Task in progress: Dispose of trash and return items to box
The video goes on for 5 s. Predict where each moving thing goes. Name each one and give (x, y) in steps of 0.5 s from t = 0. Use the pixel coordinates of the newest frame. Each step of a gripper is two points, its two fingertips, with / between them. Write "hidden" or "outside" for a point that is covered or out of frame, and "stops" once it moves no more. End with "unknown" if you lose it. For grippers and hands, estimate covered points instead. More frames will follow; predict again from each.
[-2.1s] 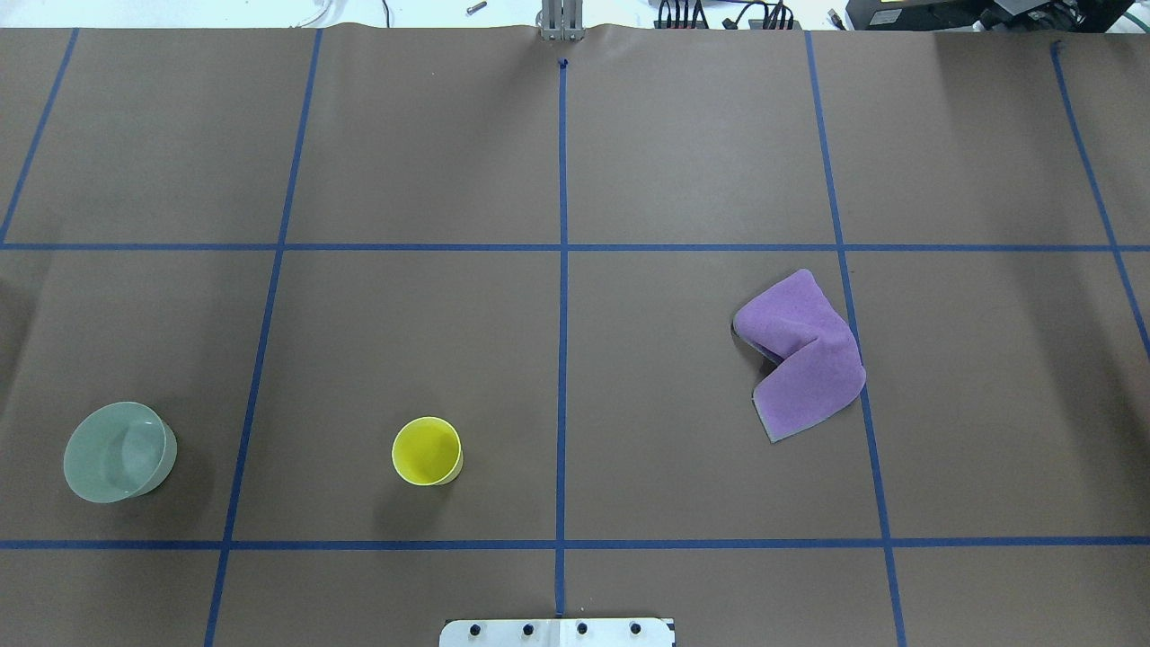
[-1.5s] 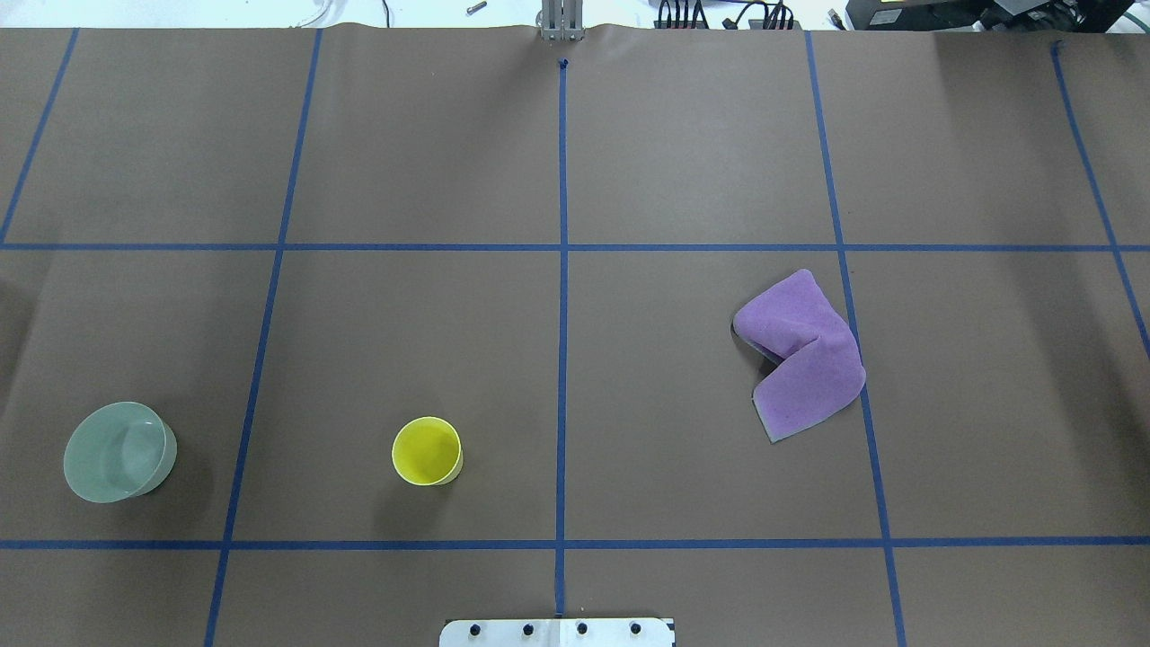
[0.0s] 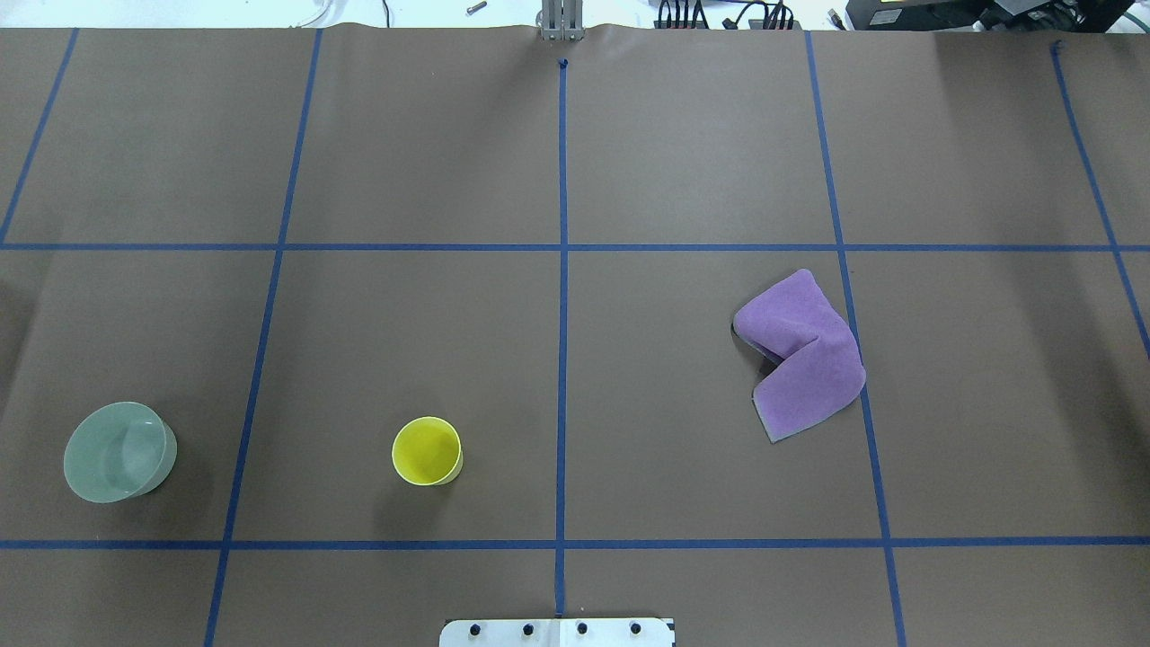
pale green bowl: (120, 451) (120, 451) (120, 451) (120, 451) (120, 451) (120, 451) (120, 451) (120, 451) (89, 417) (59, 382) (28, 348)
robot's left gripper: outside outside outside outside outside/(31, 366) (26, 377)/(80, 401) (43, 389)/(90, 410) (60, 399)/(100, 418) (81, 413)/(102, 423) (79, 417)/(80, 418) outside

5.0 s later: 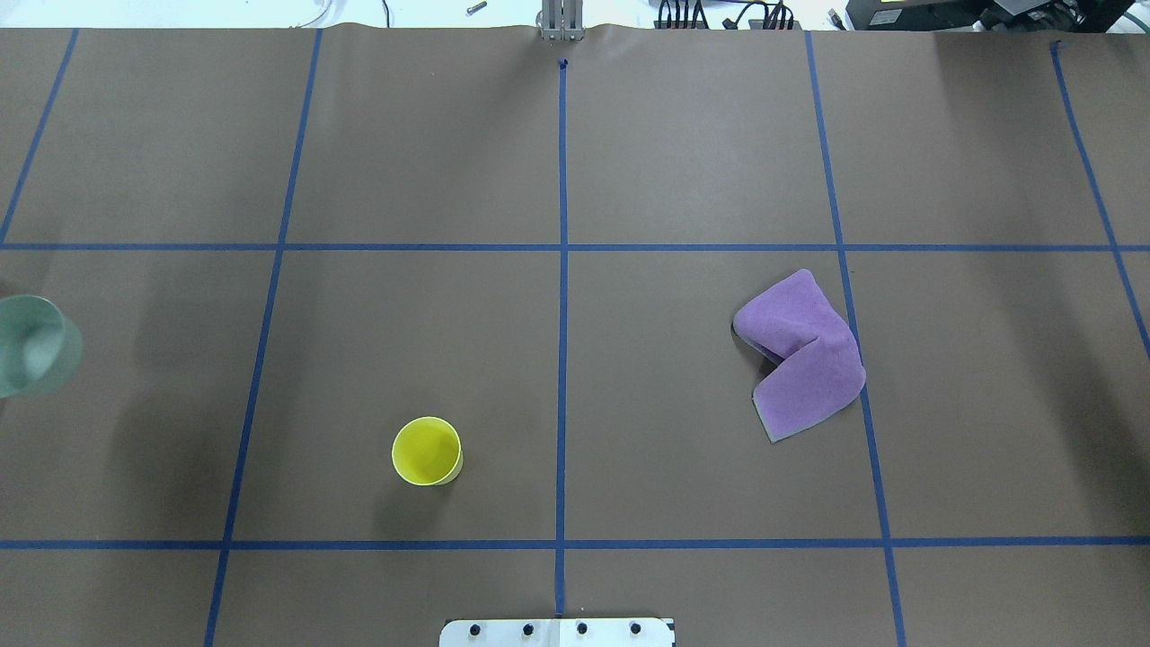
robot's left gripper: outside outside outside outside outside outside outside outside (203, 357)/(242, 352) (337, 407)/(375, 404) (361, 422)/(406, 420)

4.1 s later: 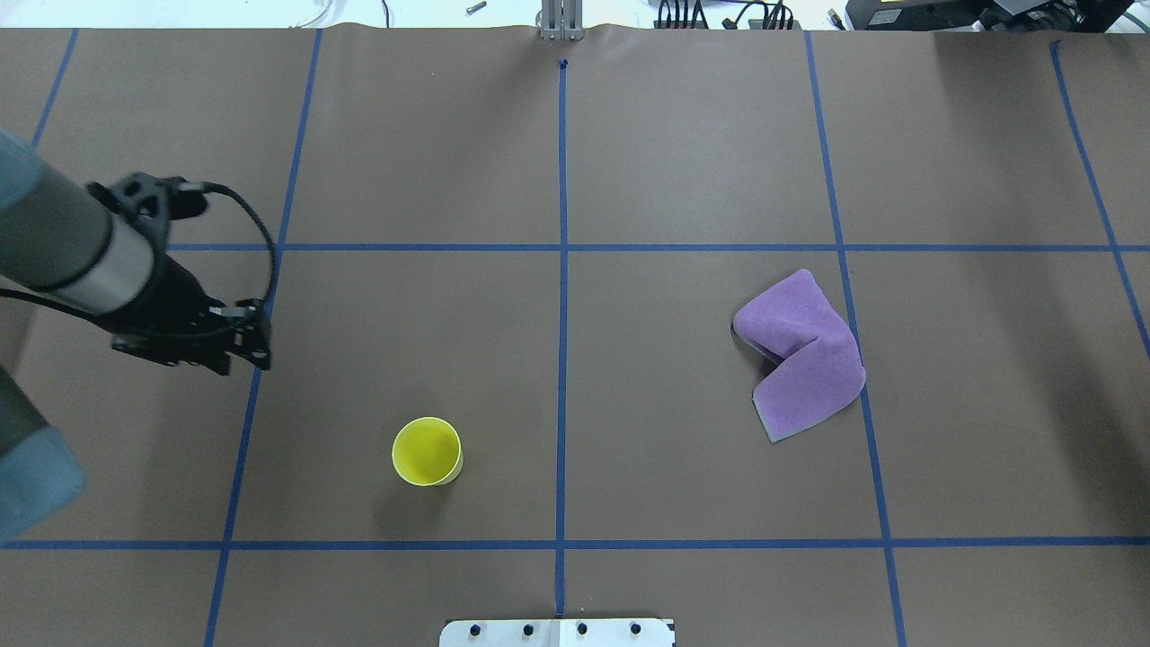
yellow plastic cup: (428, 451) (428, 451) (428, 451) (428, 451) (429, 450) (422, 429) (340, 381) (102, 295) hidden hidden hidden
robot's left gripper: (230, 366)/(269, 362) (342, 410)/(381, 407) (364, 426)/(409, 424) (384, 443)/(427, 441) (389, 439)/(421, 437) (403, 432)/(405, 431) (311, 381)/(313, 381) (58, 287)/(59, 287) outside outside outside

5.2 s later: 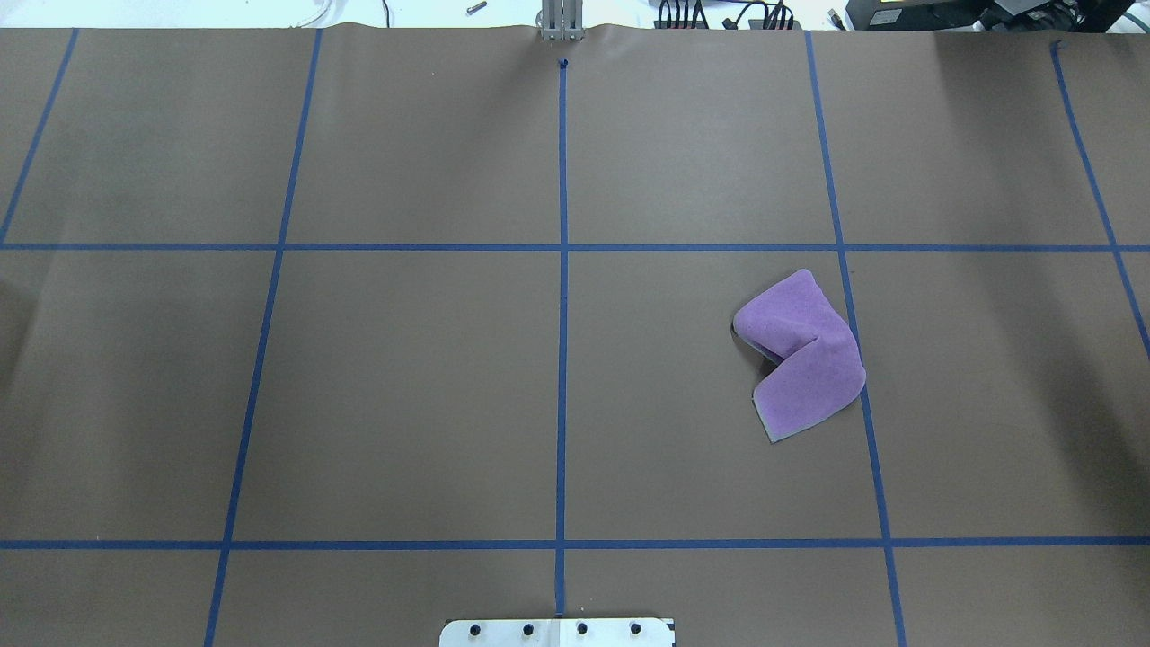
purple cloth: (801, 354) (801, 354) (801, 354) (801, 354) (801, 354) (801, 354) (801, 354) (801, 354) (801, 354) (826, 339) (854, 322)
robot's right gripper: outside outside outside outside outside (1084, 240)/(1146, 230) (894, 274)/(959, 275) (808, 298)/(872, 315) (775, 317)/(839, 335) (781, 330)/(817, 340) (817, 307)/(819, 307)

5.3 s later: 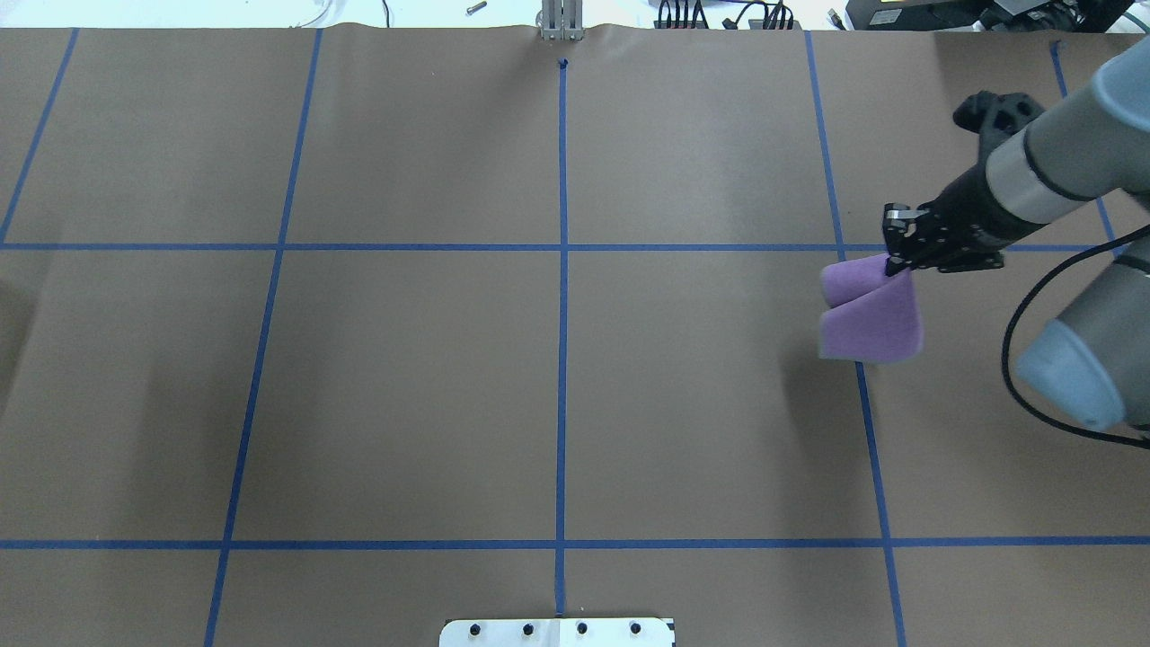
purple cloth: (871, 311) (1107, 285) hidden hidden hidden hidden hidden hidden hidden hidden hidden
robot's right gripper: (886, 273)/(888, 274) (1147, 244)/(1148, 244) outside outside outside outside outside (1080, 231)/outside outside outside outside

